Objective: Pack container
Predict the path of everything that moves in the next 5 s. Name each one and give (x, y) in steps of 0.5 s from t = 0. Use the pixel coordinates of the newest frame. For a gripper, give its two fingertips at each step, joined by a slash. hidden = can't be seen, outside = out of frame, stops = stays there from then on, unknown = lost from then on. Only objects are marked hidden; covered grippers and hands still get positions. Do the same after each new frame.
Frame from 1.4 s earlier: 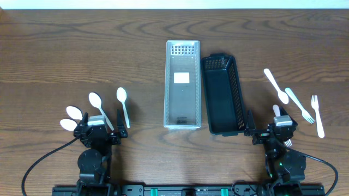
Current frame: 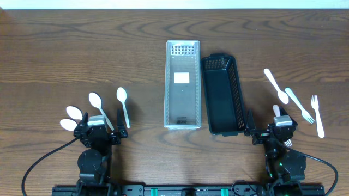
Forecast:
black plastic basket: (224, 95) (224, 95) (224, 95) (224, 95) (224, 95) (224, 95) (224, 95) (224, 95) (223, 94) (222, 90) (221, 88)
robot's left gripper: (88, 113)/(117, 111) (88, 113)/(117, 111) (88, 113)/(117, 111) (88, 113)/(117, 110) (85, 115)/(116, 110) (87, 116)/(118, 111) (99, 117)/(111, 115) (104, 116)/(106, 116) stops
robot's right gripper: (249, 110)/(279, 107) (249, 110)/(279, 107) (249, 110)/(279, 107) (249, 110)/(278, 108) (253, 111)/(282, 111) (258, 113)/(276, 114) (256, 128)/(256, 128) (245, 132)/(245, 132) (241, 136)/(241, 136) (238, 131)/(238, 131) (233, 133)/(233, 133)

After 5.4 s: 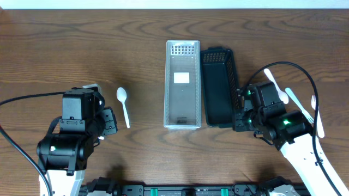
robot's right gripper: (237, 116)/(237, 116) (252, 115)/(252, 115) (244, 116)/(244, 116) (241, 117)/(241, 117) (239, 116)/(239, 116) (244, 102)/(258, 103) (286, 86)/(313, 97) (286, 105)/(316, 113) (272, 122)/(299, 124) (272, 121)/(294, 121) (269, 126)/(288, 124)

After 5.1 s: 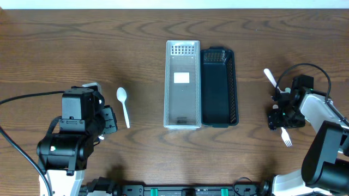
white plastic fork: (282, 126) (279, 126) (274, 121) (251, 96) (229, 71) (221, 101) (224, 104) stops
robot's right gripper: (270, 125)/(286, 124) (274, 125)/(280, 124) (277, 123)/(278, 123) (274, 95)/(276, 95) (227, 71)/(228, 71) (215, 92)/(224, 92) (230, 55)/(247, 54) (279, 58)/(295, 56) (266, 78)/(284, 74) (268, 89)/(287, 86) (269, 96)/(288, 94)

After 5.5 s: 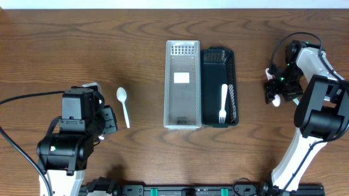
white plastic spoon: (273, 88) (273, 88) (273, 87) (272, 86) (266, 77) (258, 56) (239, 62) (217, 82) (216, 86) stops
robot's right gripper: (267, 102)/(285, 100) (270, 101)/(283, 100) (272, 100)/(282, 100) (270, 99)/(278, 98) (267, 97)/(274, 97) (265, 69)/(274, 69) (223, 82)/(231, 81) (214, 93)/(224, 92) (219, 66)/(246, 62) (302, 67)/(337, 66) (293, 92)/(319, 92)

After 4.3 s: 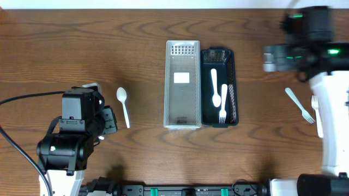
pale mint plastic fork: (300, 106) (300, 106) (300, 106) (300, 106) (300, 106) (298, 107) (296, 100) (289, 81) (270, 74) (235, 87) (221, 93)
robot's right gripper: (275, 59)/(309, 55) (298, 85)/(327, 86) (288, 99)/(311, 100) (286, 107)/(308, 107) (290, 110)/(307, 110) (295, 110)/(303, 110) (298, 110)/(300, 110) (294, 102)/(296, 103) (255, 64)/(257, 64) (221, 89)/(222, 90) (213, 91)/(230, 90)

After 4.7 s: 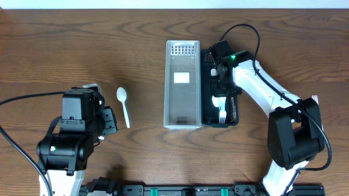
white plastic fork: (318, 116) (318, 116) (318, 116) (318, 116) (318, 116) (318, 116) (317, 117) (313, 116) (305, 112) (272, 98) (239, 83)
robot's right gripper: (216, 94)/(224, 94) (221, 70)/(241, 69) (314, 61)/(348, 70) (320, 94)/(348, 106) (307, 103)/(333, 113) (303, 109)/(326, 118) (305, 110)/(320, 116) (308, 111)/(316, 114) (310, 111)/(314, 113) (298, 93)/(300, 94) (242, 65)/(244, 65)

